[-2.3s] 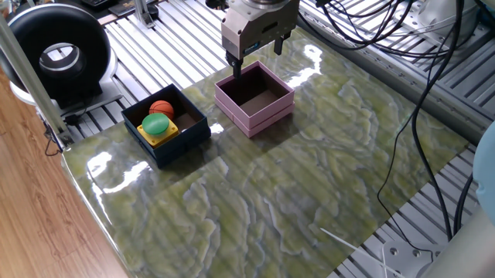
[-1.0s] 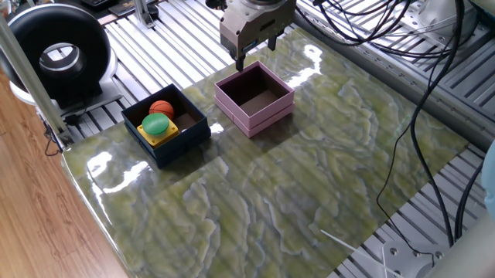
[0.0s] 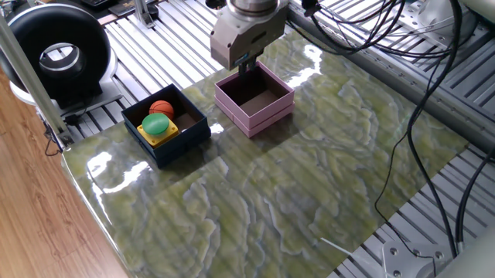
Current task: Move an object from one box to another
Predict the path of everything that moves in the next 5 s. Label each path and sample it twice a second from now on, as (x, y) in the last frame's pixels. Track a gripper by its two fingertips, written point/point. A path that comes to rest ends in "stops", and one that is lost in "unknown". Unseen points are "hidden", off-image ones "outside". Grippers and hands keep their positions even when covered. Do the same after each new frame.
robot gripper: (243, 78)/(251, 73) (239, 83)/(245, 78) (236, 87)/(243, 83) (237, 90)/(243, 85) (241, 93)/(247, 89) (242, 94)/(248, 89) (240, 93)/(246, 89) (247, 95)/(253, 90) (258, 98)/(263, 93) (261, 101)/(266, 95) (246, 93)/(252, 88)

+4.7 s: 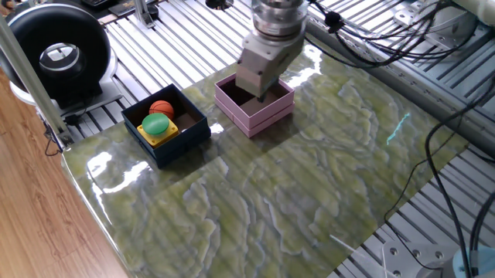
robot gripper: (261, 101)/(266, 96) (236, 88)/(243, 83) (220, 86)/(229, 80) (203, 83)/(218, 72) (176, 76)/(193, 64) (153, 76)/(171, 65) (149, 81)/(168, 70) (150, 87)/(168, 76) (147, 95)/(170, 81) (143, 103)/(170, 87) (142, 107)/(171, 91)

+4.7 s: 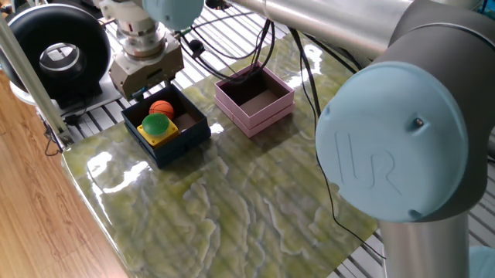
robot gripper: (142, 105)/(169, 89) (143, 108)/(172, 93) (144, 111)/(174, 96) (146, 113)/(175, 98) (148, 116)/(177, 101) (148, 117)/(177, 102) (148, 118)/(177, 103) (149, 118)/(176, 104) (149, 117)/(174, 104) (147, 114)/(172, 101) (145, 108)/(171, 95)

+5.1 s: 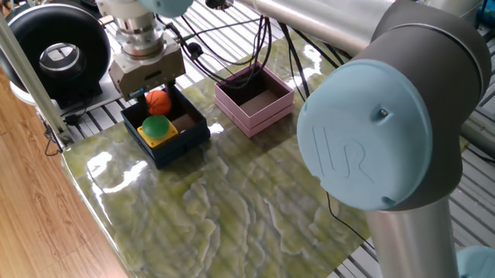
small orange basketball: (159, 103) (159, 95) (178, 84) (198, 73) (220, 69) (235, 71) (241, 74) (239, 86) (236, 95) stops
robot gripper: (145, 107)/(171, 93) (146, 99)/(171, 86) (168, 88)/(190, 75) (190, 78)/(210, 64) (213, 75)/(231, 60) (231, 77)/(244, 61) (238, 81)/(248, 64) (239, 85)/(247, 65) (238, 89)/(246, 65) (223, 90)/(236, 66) (197, 96)/(214, 74)

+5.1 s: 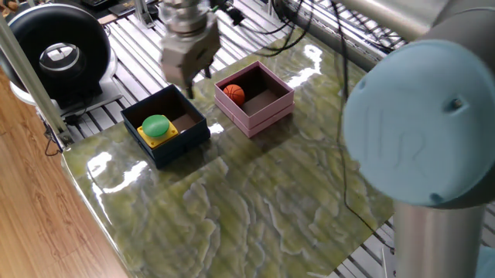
robot gripper: (191, 98)/(209, 77) (164, 103)/(187, 85) (148, 108)/(173, 91) (142, 118)/(168, 101) (138, 127)/(165, 109) (139, 132)/(166, 116) (141, 134)/(169, 118) (141, 135)/(171, 119) stops

